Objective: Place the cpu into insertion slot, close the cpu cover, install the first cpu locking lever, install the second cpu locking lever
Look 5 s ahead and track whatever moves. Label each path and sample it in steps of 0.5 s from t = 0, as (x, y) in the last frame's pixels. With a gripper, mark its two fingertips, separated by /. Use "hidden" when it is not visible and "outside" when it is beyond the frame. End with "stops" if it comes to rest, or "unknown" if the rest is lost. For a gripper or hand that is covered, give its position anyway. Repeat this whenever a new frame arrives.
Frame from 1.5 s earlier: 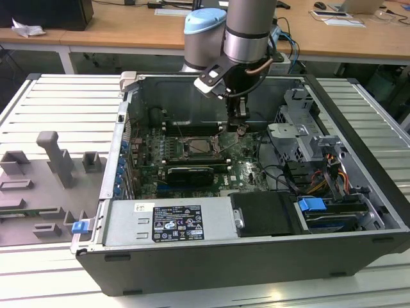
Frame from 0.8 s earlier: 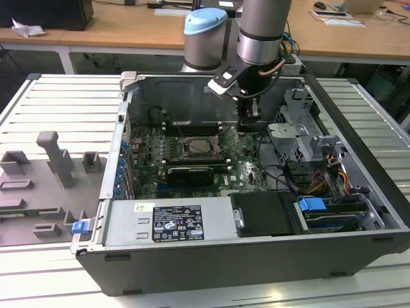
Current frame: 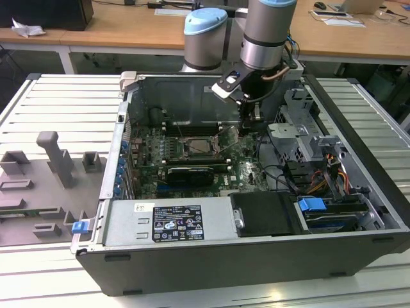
metal cpu socket cover: (226, 139) (223, 139) (221, 138) (218, 137) (215, 136) (211, 138) (206, 142) (201, 145) stops
gripper: (244, 135)/(244, 134) (240, 135)/(240, 134) (234, 135)/(234, 135) (230, 135)/(230, 135) (225, 136)/(224, 136) (219, 137)/(219, 136) (215, 138)/(215, 138) (212, 139)/(212, 139) (208, 139)/(208, 139) (206, 139)/(206, 139) (205, 139)/(205, 139)

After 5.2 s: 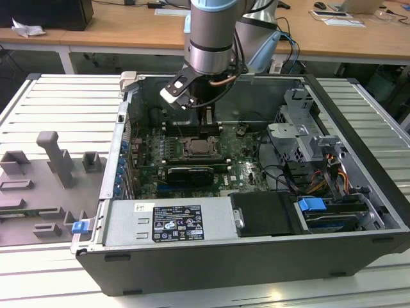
gripper: (204, 139)/(203, 139) (202, 139)/(202, 139) (201, 139)/(201, 139) (201, 135)/(201, 135) (201, 130)/(201, 130) (202, 127)/(202, 126) stops

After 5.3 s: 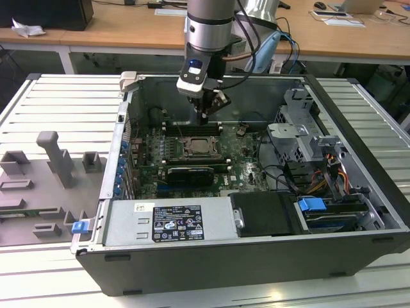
gripper: (202, 125)/(202, 125) (202, 125)/(202, 125) (202, 125)/(202, 125) (202, 125)/(202, 125) (202, 125)/(202, 125) (202, 125)/(202, 125) (202, 125)/(202, 125) (202, 125)/(202, 125) (201, 124)/(201, 124) (190, 125)/(189, 125) (181, 126)/(181, 126)

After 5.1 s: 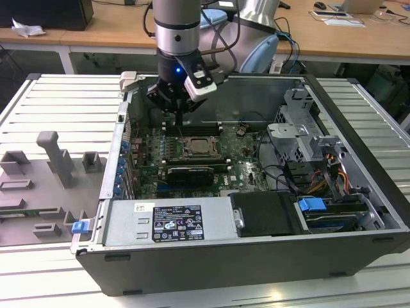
metal cpu locking lever: (179, 130) (179, 130) (179, 130) (179, 130) (179, 130) (179, 130) (182, 130) (189, 131) (195, 132) stops
gripper: (180, 126)/(180, 126) (174, 127)/(174, 127) (172, 128)/(172, 128) (172, 127)/(171, 127) (171, 126)/(170, 126) (170, 123)/(170, 123) (175, 123)/(175, 123) (185, 122)/(185, 122) (194, 123)/(194, 123) stops

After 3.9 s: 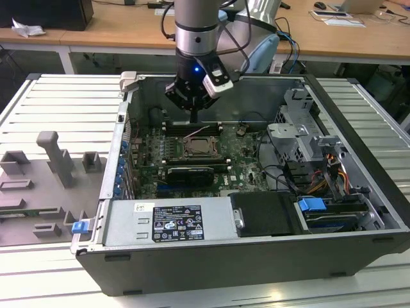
gripper: (193, 123)/(193, 123) (194, 122)/(194, 122) (195, 124)/(195, 124) (199, 128)/(199, 128) (201, 128)/(201, 128) (204, 129)/(204, 129) (206, 131)/(206, 131) (206, 133)/(206, 133) stops

